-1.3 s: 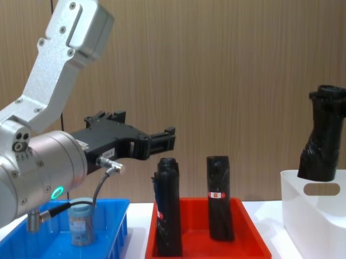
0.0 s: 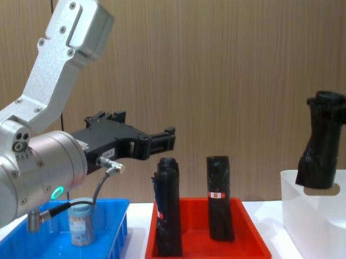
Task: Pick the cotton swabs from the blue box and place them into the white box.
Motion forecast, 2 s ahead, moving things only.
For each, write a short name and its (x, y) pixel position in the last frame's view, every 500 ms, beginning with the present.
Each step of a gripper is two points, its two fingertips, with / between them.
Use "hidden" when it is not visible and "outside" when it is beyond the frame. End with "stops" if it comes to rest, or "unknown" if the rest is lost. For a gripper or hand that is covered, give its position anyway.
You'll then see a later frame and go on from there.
black trash bag roll: (322, 141) (326, 156) (337, 159) (329, 196) (334, 232)
right gripper: (310, 106)/(326, 102) (313, 120)/(330, 116) (325, 122)/(343, 117) (326, 126)/(345, 118) (323, 127)/(345, 119)

